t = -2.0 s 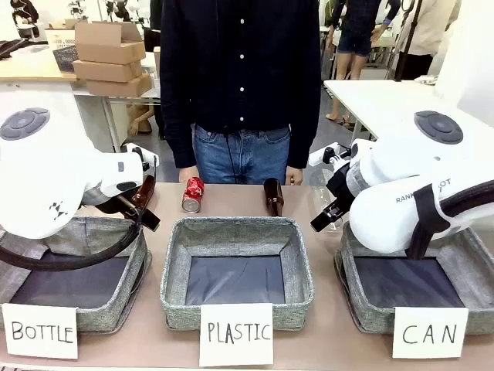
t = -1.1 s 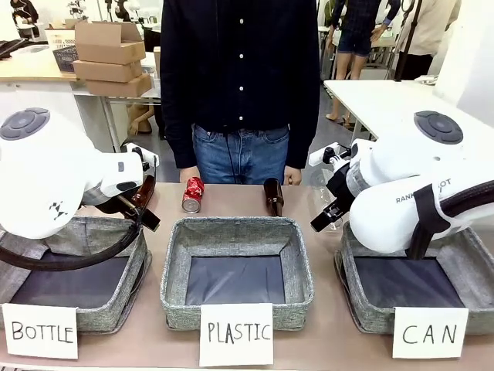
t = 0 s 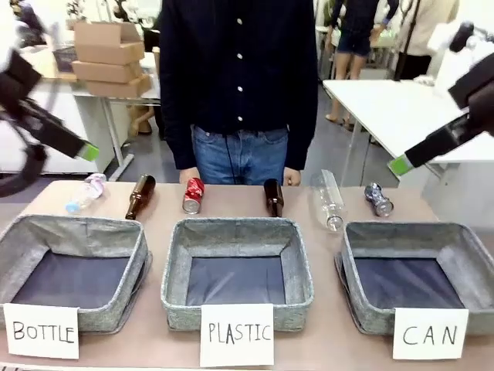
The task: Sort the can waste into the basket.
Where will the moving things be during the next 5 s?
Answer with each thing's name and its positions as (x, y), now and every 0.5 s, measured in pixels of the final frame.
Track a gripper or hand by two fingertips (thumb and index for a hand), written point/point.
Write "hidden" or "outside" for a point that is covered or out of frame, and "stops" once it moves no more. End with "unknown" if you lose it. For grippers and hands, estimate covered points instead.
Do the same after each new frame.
large clear plastic bottle: (327, 200) (327, 200) (327, 200) (316, 170) (288, 94) (260, 19) (259, 15) (239, 203) (232, 277) stops
hand on the left: (196, 188)/(190, 195) (194, 188)/(188, 195) (194, 188)/(188, 195) (194, 188)/(188, 195) (194, 188)/(188, 195) (194, 189)/(188, 196) (192, 189)/(185, 196) (188, 185)/(181, 192) (185, 184)/(178, 191) outside outside
hand on the right: (285, 185)/(290, 192) (284, 185)/(289, 191) (287, 164)/(290, 175) (283, 117)/(288, 129) (264, 72)/(282, 74) (245, 27)/(276, 19) (243, 23)/(274, 9) (234, 190)/(265, 201) (242, 225)/(254, 243) (269, 192)/(271, 202) (274, 184)/(279, 191)
robot's left gripper: (91, 153)/(61, 126) (88, 156)/(74, 148) (23, 110)/(47, 144) (27, 85)/(50, 131) (20, 87)/(45, 132) (34, 91)/(53, 134) (124, 135)/(102, 146) (126, 153)/(101, 160) (167, 155)/(143, 164) (201, 182)/(174, 187) (205, 196)/(178, 198)
robot's right gripper: (426, 151)/(396, 165) (394, 166)/(379, 151) (418, 144)/(438, 87) (433, 148)/(453, 91) stops

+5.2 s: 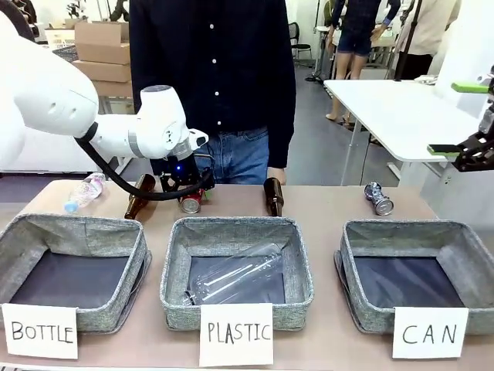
crushed red can: (193, 195) (193, 195) (191, 193) (157, 178) (123, 163) (89, 178) (167, 189) (321, 198) (443, 217) (431, 237) (417, 286)
brown glass bottle: (273, 197) (273, 197) (273, 197) (259, 129) (245, 61) (240, 29) (239, 19) (240, 22) stops
hand on the right: (269, 185)/(274, 191) (269, 186)/(273, 192) (255, 179)/(263, 185) (244, 122)/(257, 119) (233, 66)/(252, 53) (229, 33)/(246, 15) (228, 21)/(245, 1) (229, 24)/(246, 2) stops
robot's left gripper: (205, 198)/(179, 200) (201, 198)/(184, 199) (196, 199)/(185, 200) (190, 195)/(179, 196) (141, 173)/(131, 174) (81, 193)/(74, 192) (130, 195)/(125, 192) (337, 217)/(334, 205) (453, 238)/(447, 223) (435, 260)/(430, 245) (437, 256)/(428, 232)
robot's right gripper: (431, 147)/(452, 89) (431, 147)/(453, 89) (431, 147)/(453, 89) (431, 147)/(452, 89) (431, 147)/(453, 89) (432, 147)/(453, 89) (434, 151)/(453, 93) outside outside outside outside

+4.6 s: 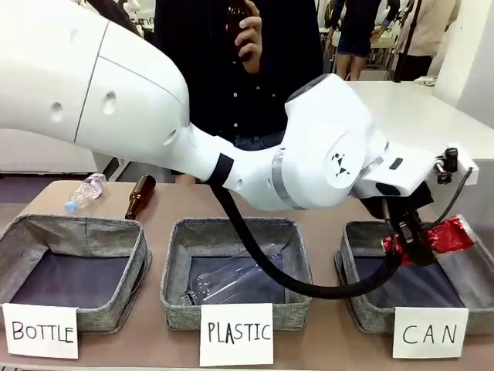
crushed red can: (428, 240) (415, 297) (435, 275) stops
brown glass bottle: (239, 25) (239, 25) (239, 25) (238, 22) (237, 21) (237, 19) (218, 7) (113, 113) (67, 275) (79, 281) (82, 282)
hand on the left: (193, 189)/(186, 196) (193, 189)/(186, 196) (193, 189)/(186, 196) (195, 184)/(189, 191) (205, 166)/(200, 175) (225, 97)/(229, 108) (214, 5)/(230, 15) (129, 115)/(123, 114) (75, 277)/(46, 271) (96, 209)/(71, 214) (157, 194)/(145, 200)
hand on the right: (228, 27)/(245, 2) (228, 27)/(246, 2) (228, 27)/(246, 2) (227, 25)/(245, 1) (226, 24)/(245, 0) (226, 21)/(244, 0) (241, 91)/(248, 94) (266, 167)/(270, 176) (276, 181)/(280, 185) (272, 182)/(277, 188) (266, 184)/(271, 190)
robot's left gripper: (435, 261)/(427, 239) (437, 255)/(427, 227) (434, 244)/(419, 211) (380, 226)/(360, 208) (238, 158)/(226, 160) (103, 144)/(103, 163) (129, 153)/(125, 167) stops
robot's right gripper: outside outside outside outside (425, 180)/(419, 133) (379, 165)/(380, 112) (381, 164)/(382, 111) (381, 164)/(382, 111) (380, 164)/(380, 112) (374, 165)/(346, 146) (408, 166)/(371, 152)

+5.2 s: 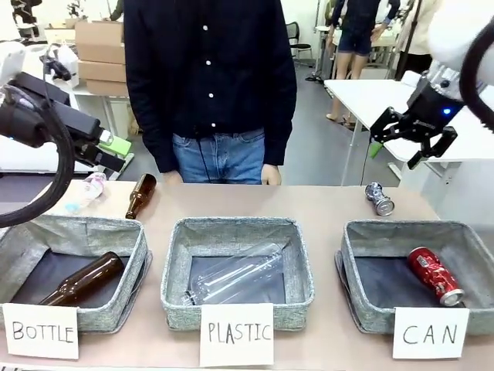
crushed dark blue can: (378, 199) (378, 199) (378, 199) (377, 199) (376, 199) (379, 193) (381, 187) (402, 198) (427, 214) (452, 229) (449, 233)
brown glass bottle: (140, 196) (140, 196) (140, 196) (179, 99) (218, 2) (140, 125) (63, 248) (49, 274) (51, 276) stops
hand on the left: (181, 188)/(175, 195) (185, 183)/(178, 191) (154, 196)/(128, 195) (183, 98)/(176, 98) (212, 0)/(225, 2) (142, 124)/(133, 127) (72, 247)/(41, 253) (93, 248)/(66, 254) (137, 218)/(120, 225) (181, 188)/(174, 195) (183, 182)/(175, 190)
robot's right gripper: (407, 168)/(371, 155) (399, 189)/(366, 179) (398, 200)/(367, 194) (392, 204)/(367, 198) (377, 203)/(372, 201) (379, 203)/(370, 200) (380, 194)/(372, 192) (412, 168)/(402, 167) (458, 218)/(456, 220) (446, 237)/(447, 241) (443, 231)/(451, 244)

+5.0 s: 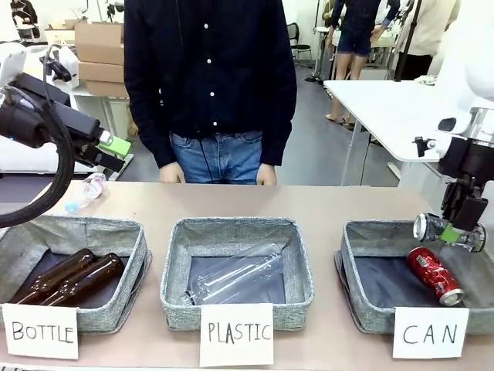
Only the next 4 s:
crushed dark blue can: (449, 233) (406, 294) (402, 292) stops
large clear plastic bottle: (234, 276) (234, 276) (234, 276) (234, 276) (234, 276) (236, 275) (242, 274) stops
small plastic bottle with blue cap: (86, 193) (85, 192) (179, 82) (232, 5) (212, 105) (192, 260) (196, 270) (198, 274) (198, 274)
hand on the left: (183, 182)/(175, 190) (100, 184)/(76, 179) (180, 73)/(180, 73) (224, 2)/(237, 3) (211, 97)/(206, 106) (205, 219)/(178, 231) (205, 156)/(194, 164) (198, 149)/(193, 156) (187, 179)/(182, 186)
hand on the right: (259, 185)/(264, 191) (266, 185)/(271, 192) (270, 186)/(275, 193) (274, 186)/(278, 193) (276, 185)/(281, 192) (280, 184)/(284, 191) (280, 185)/(285, 192) (278, 186)/(283, 193) (275, 187)/(280, 194)
robot's right gripper: (443, 231)/(451, 244) (442, 232)/(450, 245) (434, 224)/(443, 236) (404, 179)/(420, 151) (375, 152)/(379, 115) (384, 155)/(392, 116) stops

